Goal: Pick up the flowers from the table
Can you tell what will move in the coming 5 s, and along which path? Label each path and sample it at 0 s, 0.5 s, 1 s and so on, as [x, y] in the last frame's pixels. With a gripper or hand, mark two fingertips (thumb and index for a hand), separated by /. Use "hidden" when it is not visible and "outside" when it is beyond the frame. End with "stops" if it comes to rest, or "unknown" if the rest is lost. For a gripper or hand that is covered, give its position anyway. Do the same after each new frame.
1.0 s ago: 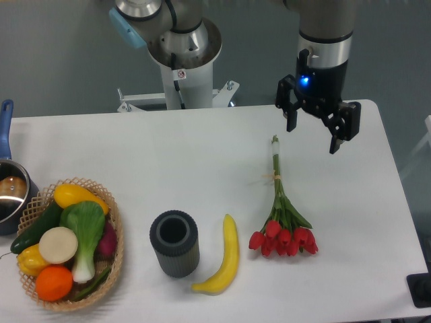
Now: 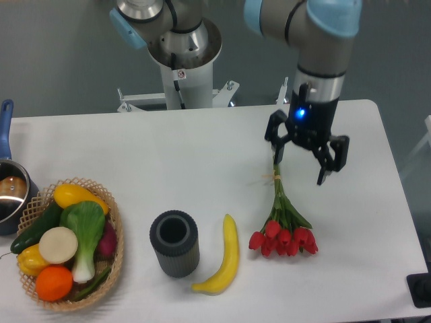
bouquet of red tulips: [283, 219] [283, 219] [283, 219] [283, 219] [283, 219] [283, 219] [283, 219] [283, 219] [284, 219] [288, 218] [294, 209]
dark grey ribbed vase: [175, 244] [175, 244] [175, 244] [175, 244] [175, 244] [175, 244] [175, 244] [171, 238] [162, 230] stops
human hand: outside outside outside outside outside outside outside [160, 290]/[187, 264] [132, 301]/[141, 293] outside outside
gripper: [319, 182]/[279, 163] [307, 208]/[268, 190] [337, 184]/[296, 178] [342, 162]/[304, 158] [322, 175]/[287, 170] [299, 201]/[266, 193] [299, 211]/[266, 203] [301, 214]/[269, 206] [296, 215]/[273, 209] [295, 214]/[279, 210] [302, 202]/[284, 198]

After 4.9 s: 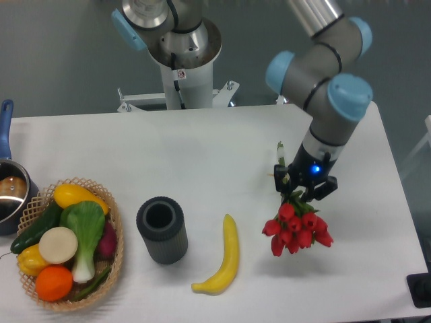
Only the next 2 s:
bouquet of red tulips: [294, 212] [295, 198] [281, 182] [258, 167] [242, 160]
gripper: [300, 205]/[283, 202] [302, 188]/[282, 184] [288, 181]/[265, 175] [257, 173]/[233, 163] [245, 172]/[221, 159]

